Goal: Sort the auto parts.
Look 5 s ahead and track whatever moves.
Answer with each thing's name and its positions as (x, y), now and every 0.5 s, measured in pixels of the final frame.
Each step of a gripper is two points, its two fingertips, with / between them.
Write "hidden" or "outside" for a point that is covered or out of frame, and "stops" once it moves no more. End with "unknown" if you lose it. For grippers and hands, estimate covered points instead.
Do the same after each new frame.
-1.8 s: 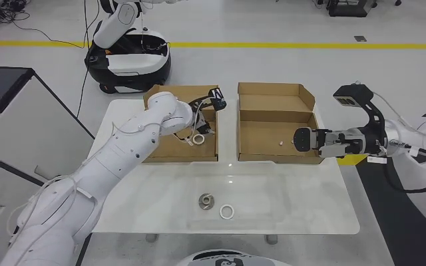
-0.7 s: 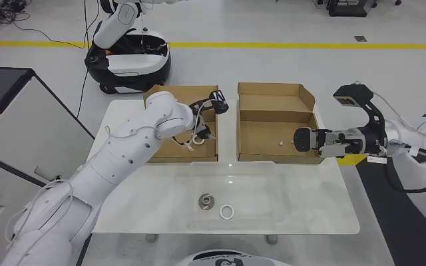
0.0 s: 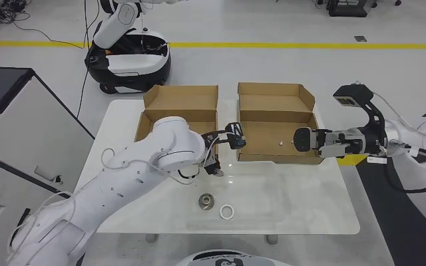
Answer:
silver metal ring: (227, 211) (227, 211) (227, 211) (227, 211) (227, 211) (227, 211) (226, 207) (228, 203) (228, 203) (230, 198) (229, 187)
robot's left gripper: (210, 136)/(221, 177) (217, 149)/(225, 189) (223, 167)/(228, 200) (225, 178)/(229, 208) (226, 188)/(228, 214) (223, 193)/(226, 213) (224, 190)/(227, 206) (226, 189)/(228, 204) (225, 189)/(228, 204) (228, 193)/(228, 194) (232, 178)/(232, 179)

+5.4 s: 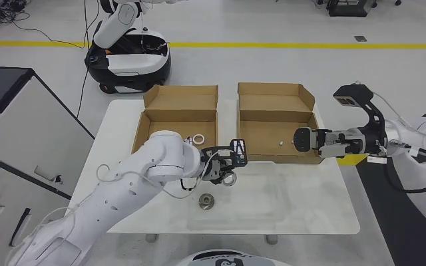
silver metal ring: (228, 178) (228, 177) (227, 177) (215, 178) (185, 180) (135, 188) (124, 190) (147, 169) (119, 148) (142, 149) (152, 153)
robot's left gripper: (229, 171)/(229, 172) (228, 170)/(228, 171) (230, 167)/(230, 168) (219, 168)/(219, 169) (197, 167)/(197, 168) (144, 170)/(143, 172) (142, 171)/(141, 172) (159, 151)/(158, 153) (145, 127)/(144, 129) (144, 130)/(143, 132) (164, 134)/(163, 135)

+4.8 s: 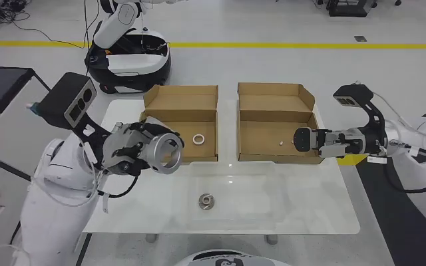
silver metal ring: (165, 154) (132, 153) (132, 153) (143, 149) (188, 132) (214, 120) (207, 124) (194, 125) (184, 130) (183, 136) (181, 140)
robot's left gripper: (178, 136)/(177, 138) (149, 134)/(148, 136) (149, 135)/(148, 136) (157, 129)/(156, 130) (194, 120)/(194, 121) (216, 112)/(217, 112) (210, 110)/(210, 111) (190, 115)/(191, 116) (182, 126)/(182, 126) (182, 133)/(182, 133) (179, 134)/(181, 140)

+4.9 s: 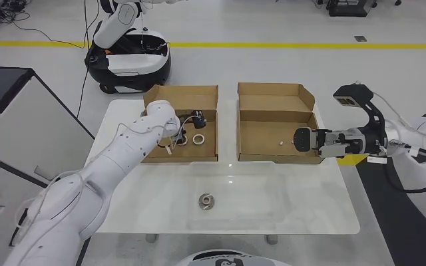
robot's left gripper: (180, 134)/(181, 138) (175, 122)/(183, 148) (176, 111)/(187, 144) (191, 121)/(203, 161) (202, 147)/(207, 195) (209, 155)/(215, 203) (210, 158)/(216, 206) (218, 164)/(220, 211) (221, 174)/(222, 216) (216, 184)/(218, 216) (209, 188)/(212, 212)

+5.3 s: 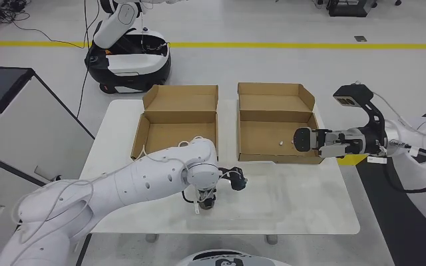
steel flange hub: (206, 201) (208, 203) (208, 203) (208, 203) (209, 204) (212, 200) (216, 198) (218, 199) (220, 197) (223, 195) (223, 191)
robot's left gripper: (207, 189)/(209, 209) (210, 195)/(211, 208) (212, 192)/(213, 208) (209, 194)/(211, 210) (207, 196)/(208, 210) (211, 195)/(212, 202) (215, 192)/(216, 199) (217, 191)/(218, 204) (216, 191)/(218, 208) (221, 193)/(222, 198) (225, 184)/(226, 190)

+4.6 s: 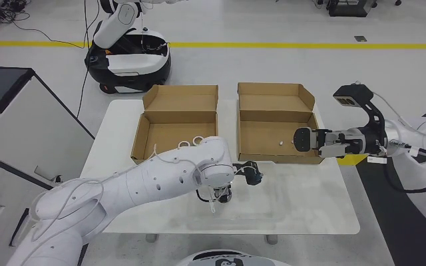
steel flange hub: (224, 195) (223, 189) (224, 182) (226, 169) (214, 152) (193, 146) (157, 164) (147, 162) (163, 150) (102, 140) (73, 134)
robot's left gripper: (222, 191)/(223, 197) (225, 182)/(225, 189) (220, 181)/(221, 187) (224, 164)/(225, 170) (218, 151)/(218, 157) (195, 140)/(191, 147) (173, 162)/(163, 175) (149, 156)/(136, 171) (177, 143)/(169, 153) (85, 127)/(65, 142) (84, 127)/(65, 141)

